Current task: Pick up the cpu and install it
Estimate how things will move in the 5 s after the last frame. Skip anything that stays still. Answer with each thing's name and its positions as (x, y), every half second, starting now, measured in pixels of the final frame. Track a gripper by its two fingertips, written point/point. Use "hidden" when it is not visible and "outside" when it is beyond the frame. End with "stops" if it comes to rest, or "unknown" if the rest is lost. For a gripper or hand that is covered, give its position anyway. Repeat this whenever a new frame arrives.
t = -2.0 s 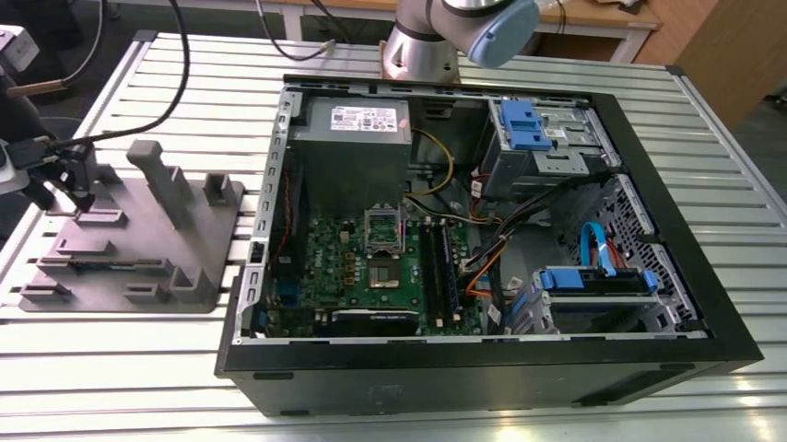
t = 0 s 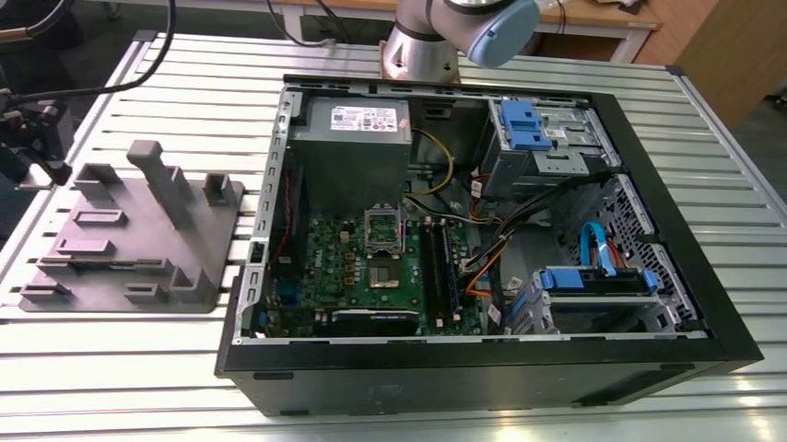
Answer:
square silver CPU: (36, 178) (33, 175) (30, 172) (28, 169) (26, 166) (26, 165) (26, 165) (26, 164) (23, 160) (16, 151) (9, 143)
gripper: (67, 198)/(30, 197) (61, 192)/(24, 191) (59, 190)/(21, 189) (58, 189)/(21, 189) (57, 187)/(19, 187) (56, 187)/(18, 186) (57, 186)/(19, 186) (58, 187)/(21, 186) (55, 183)/(17, 182) (48, 175)/(10, 175) (39, 164)/outside

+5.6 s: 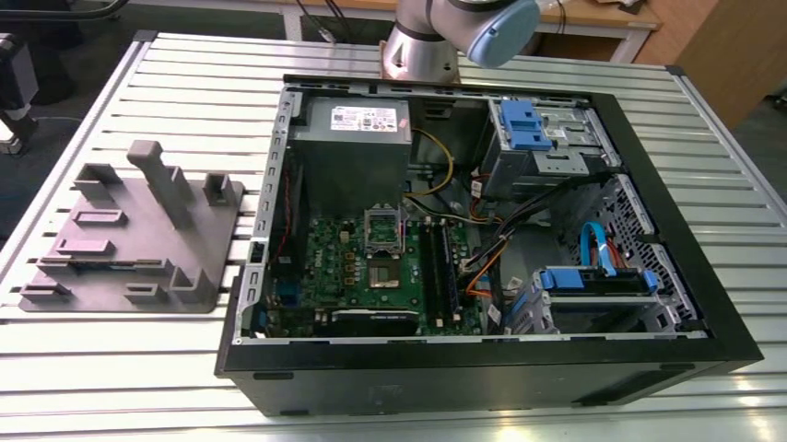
square silver CPU: (1, 133) (1, 133) (3, 133) (6, 133) (15, 133) (23, 133) (31, 133) (40, 134) (48, 134) (55, 134) (61, 134)
gripper: (30, 154)/outside (30, 154)/outside (31, 154)/outside (35, 154)/outside (43, 154)/(2, 153) (51, 154)/(10, 153) (60, 154)/(19, 153) (69, 154)/(28, 153) (79, 154)/(38, 153) (85, 154)/(45, 153) (91, 154)/(50, 153)

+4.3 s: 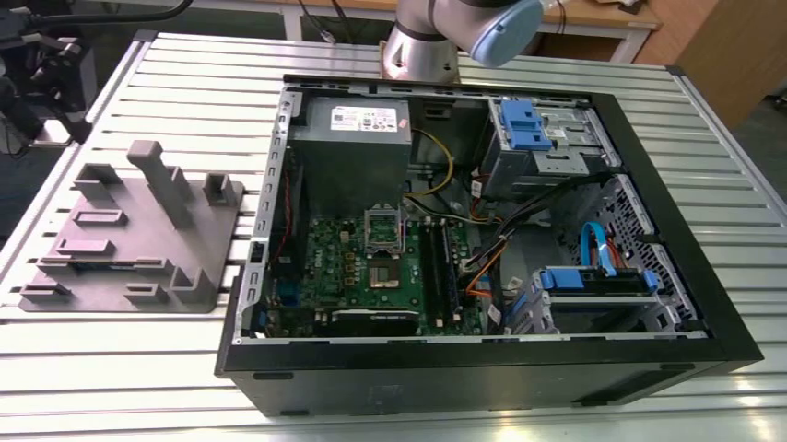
square silver CPU: (53, 134) (59, 134) (66, 134) (73, 134) (81, 134) (83, 134) (85, 134) (89, 134) (92, 134) (96, 134) (99, 134)
gripper: (83, 154)/(42, 153) (89, 154)/(48, 153) (95, 154)/(54, 153) (101, 154)/(61, 154) (108, 155)/(68, 154) (111, 155)/(71, 154) (114, 155)/(74, 154) (118, 155)/(78, 154) (123, 155)/(83, 154) (128, 155)/(88, 154) (129, 155)/(89, 154)

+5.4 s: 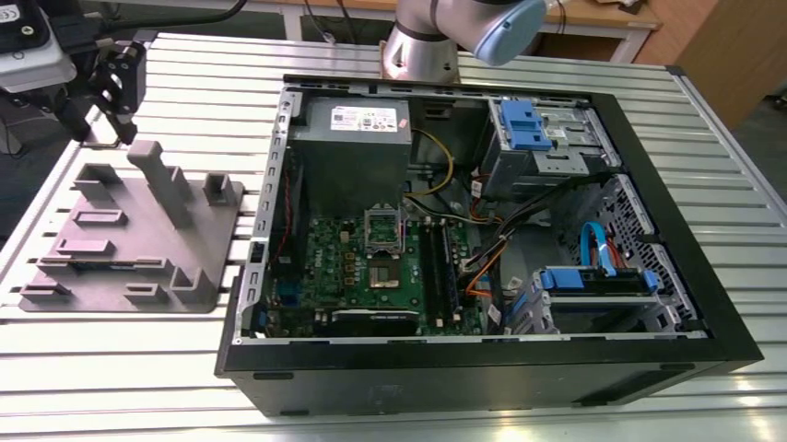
square silver CPU: (102, 134) (102, 133) (102, 133) (102, 133) (105, 133) (107, 133) (109, 133) (111, 133) (112, 133) (113, 133) (119, 131)
gripper: (129, 154)/(89, 153) (128, 153)/(88, 152) (128, 152)/(88, 151) (130, 152)/(90, 151) (132, 152)/(92, 151) (134, 152)/(94, 151) (136, 152)/(96, 151) (139, 152)/(98, 151) (139, 152)/(99, 151) (141, 152)/(100, 151) (146, 152)/(107, 151)

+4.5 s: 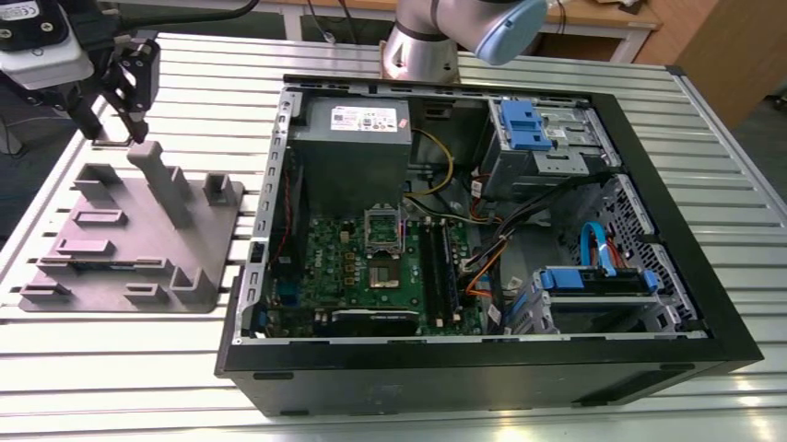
square silver CPU: (113, 133) (119, 131) (120, 131) (120, 131) (120, 130) (121, 130) (123, 130) (128, 130) (135, 131) (144, 131) (154, 131)
gripper: (141, 152)/(100, 151) (146, 152)/(107, 151) (149, 152)/(109, 151) (148, 150)/(108, 149) (148, 150)/(108, 149) (149, 149)/(108, 148) (150, 149)/(110, 148) (155, 149)/(115, 148) (163, 149)/(123, 148) (171, 149)/(131, 148) (184, 149)/(145, 148)

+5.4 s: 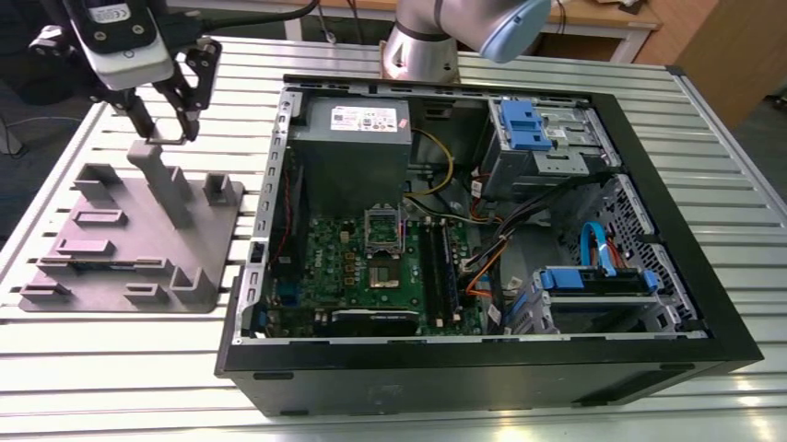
square silver CPU: (166, 131) (176, 132) (186, 133) (196, 133) (205, 133) (215, 134) (224, 134) (234, 134) (245, 134) (254, 135) (259, 135)
gripper: (192, 149)/(152, 148) (201, 149)/(162, 148) (210, 149)/(171, 148) (219, 150)/(180, 148) (228, 150)/(189, 148) (238, 150)/(199, 148) (247, 150)/(209, 148) (257, 150)/(219, 148) (268, 150)/(229, 148) (277, 150)/(239, 148) (285, 150)/(247, 148)

